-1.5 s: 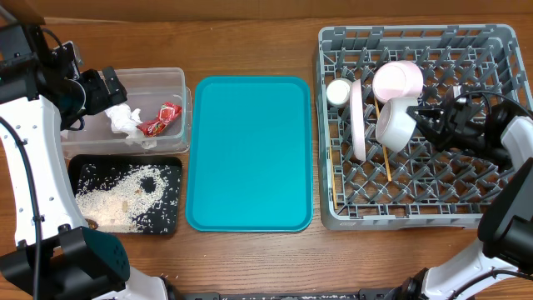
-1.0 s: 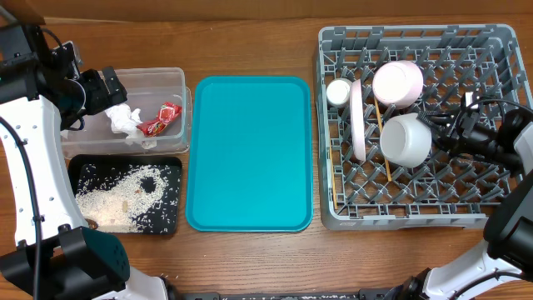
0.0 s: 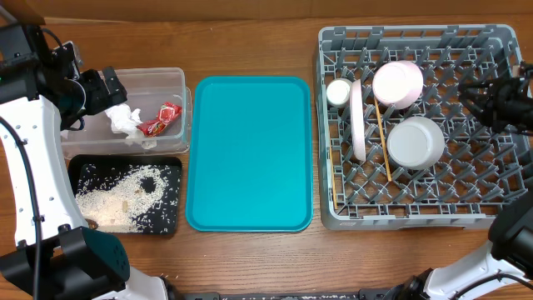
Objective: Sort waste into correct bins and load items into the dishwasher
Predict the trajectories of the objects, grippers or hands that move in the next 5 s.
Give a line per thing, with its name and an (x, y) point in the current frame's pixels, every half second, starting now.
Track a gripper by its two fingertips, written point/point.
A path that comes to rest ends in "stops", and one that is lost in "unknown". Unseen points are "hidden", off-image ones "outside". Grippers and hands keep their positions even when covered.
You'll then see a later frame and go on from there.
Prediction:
white bowl: (416, 142) (412, 137) (409, 132) (411, 132) (407, 137) (404, 141) stops
robot's right gripper: (458, 88)/(458, 96) (429, 123)/(430, 123) (426, 131)/(426, 131) (433, 105)/(434, 106) (413, 142)/(416, 145) (402, 96)/(436, 119) (398, 95)/(432, 119) (398, 95)/(432, 119) (418, 83)/(457, 104) (436, 142)/(493, 122) (424, 184)/(484, 150)

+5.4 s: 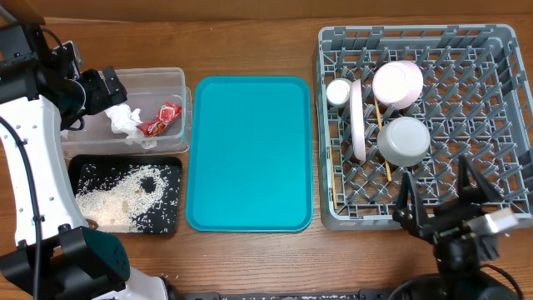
robot's left gripper: (85, 111)/(126, 92) (85, 111)/(125, 92) (85, 111)/(126, 92) (85, 111)/(126, 92) (85, 111)/(126, 92) (85, 109)/(126, 90) (90, 103)/(143, 91) (114, 157)/(163, 150) (123, 166)/(168, 160) (131, 173)/(174, 168) (144, 176)/(188, 175)
robot's right gripper: (408, 171)/(459, 155) (380, 168)/(422, 160) (370, 175)/(413, 165) stops

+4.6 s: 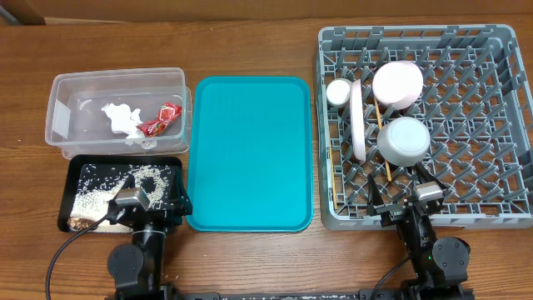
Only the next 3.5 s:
robot's left gripper: (134, 176)/(176, 171) (144, 176)/(189, 176) stops

